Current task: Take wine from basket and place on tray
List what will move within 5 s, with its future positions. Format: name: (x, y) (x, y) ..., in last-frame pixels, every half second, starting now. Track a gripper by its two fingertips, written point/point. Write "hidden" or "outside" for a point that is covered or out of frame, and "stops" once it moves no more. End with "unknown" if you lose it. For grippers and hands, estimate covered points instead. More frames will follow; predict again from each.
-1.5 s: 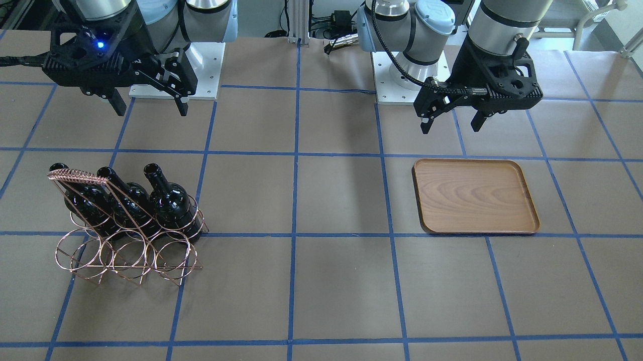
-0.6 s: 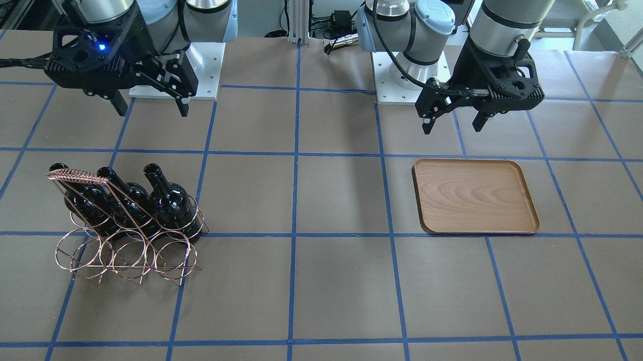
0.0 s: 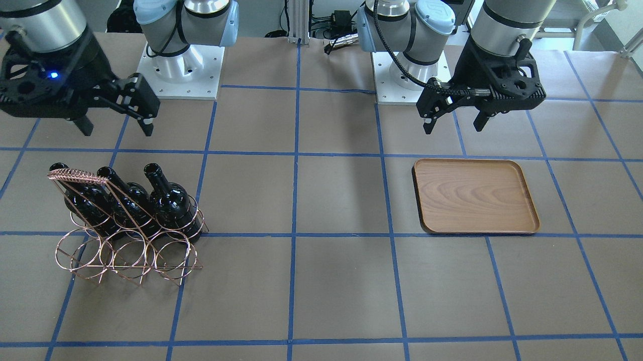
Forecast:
dark wine bottle: (129, 203) (129, 203) (129, 203) (129, 202) (129, 202) (140, 166) (154, 123) (184, 100) (245, 120) (307, 139) (336, 149)
robot's left gripper: (474, 132)/(428, 133) (474, 131)/(429, 133) (475, 131)/(430, 133) (476, 131)/(431, 133) (475, 131)/(430, 133) (475, 132)/(430, 134) (476, 132)/(430, 134) (476, 133)/(431, 134) (483, 133)/(438, 136) (514, 135)/(471, 140) (529, 136)/(487, 142)
robot's right gripper: (145, 125)/(85, 121) (115, 162)/(59, 158) (109, 180)/(57, 178) (112, 184)/(66, 182) (101, 183)/(83, 182) (83, 151)/(63, 150) (92, 63)/(71, 60) (178, 53)/(160, 50) (271, 101)/(255, 97) (327, 134)/(312, 130) (340, 138)/(327, 133)

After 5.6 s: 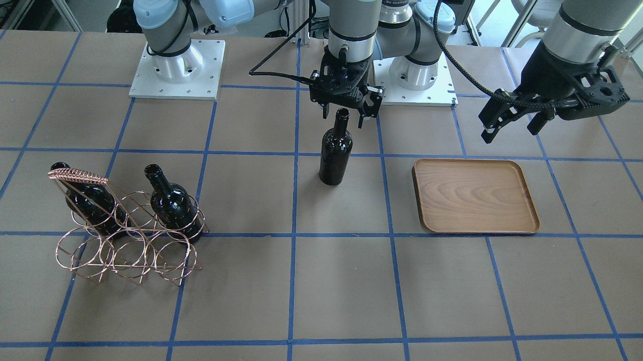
dark wine bottle: (336, 151) (336, 151) (336, 151) (336, 151) (336, 151) (336, 151) (336, 151) (336, 151) (336, 153) (342, 155) (399, 163)
robot's left gripper: (528, 136)/(487, 143) (525, 131)/(485, 137) (485, 131)/(443, 133) (410, 119)/(365, 113) (372, 113)/(330, 104) (364, 124)/(324, 115) (359, 135)/(321, 127) (355, 138)/(324, 131) (350, 138)/(327, 133) (345, 138)/(332, 135) (375, 136)/(360, 133)
robot's right gripper: (346, 142)/(325, 134) (320, 142)/(274, 133) (217, 117)/(161, 113) (173, 117)/(114, 114) stops

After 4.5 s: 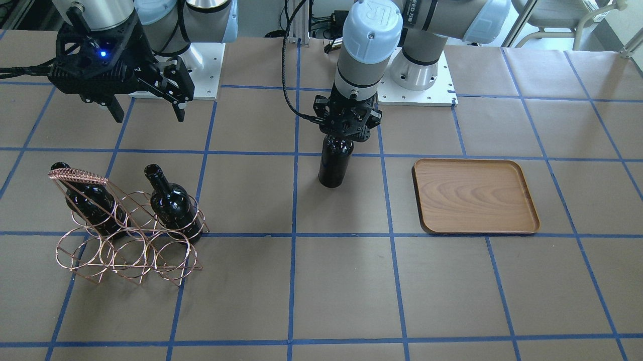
dark wine bottle: (337, 154) (393, 162) (450, 170) (497, 177) (506, 180) (504, 181) (501, 182) stops
robot's left gripper: (345, 138)/(331, 135) (369, 136)/(354, 132) (457, 150)/(441, 147) (519, 159)/(504, 156) (529, 167)/(516, 165) (527, 170)/(513, 169) (524, 171)/(511, 170) (531, 170)/(509, 168) (550, 159)/(510, 162) (531, 146)/(490, 157) (494, 141)/(447, 145)

